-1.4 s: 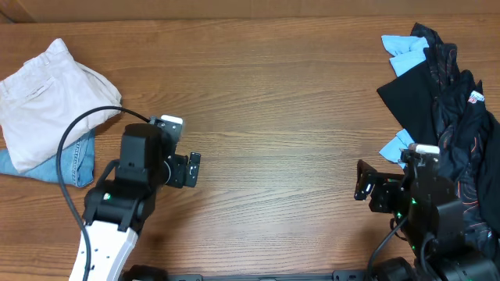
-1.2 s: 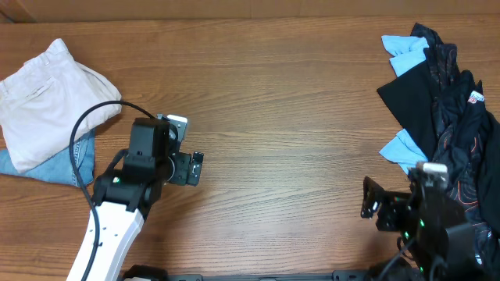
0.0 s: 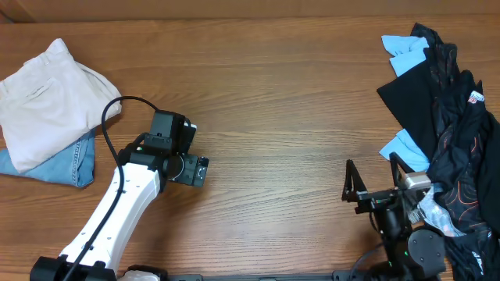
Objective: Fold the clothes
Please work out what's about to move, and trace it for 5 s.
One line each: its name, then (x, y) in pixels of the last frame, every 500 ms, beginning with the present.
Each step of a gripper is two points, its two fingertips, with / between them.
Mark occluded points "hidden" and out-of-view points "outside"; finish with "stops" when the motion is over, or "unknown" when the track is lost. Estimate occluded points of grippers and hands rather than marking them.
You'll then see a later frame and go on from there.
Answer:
robot's left gripper: (164, 163)/(201, 171) (164, 163)/(201, 171) (164, 163)/(201, 171) (164, 163)/(201, 171) (164, 163)/(201, 171) (156, 151)/(196, 159) (130, 155)/(176, 159) (139, 172)/(182, 177) (137, 164)/(181, 169) stops
robot's right gripper: (349, 160)/(390, 153) (344, 162)/(385, 155) (359, 157)/(402, 155) stops

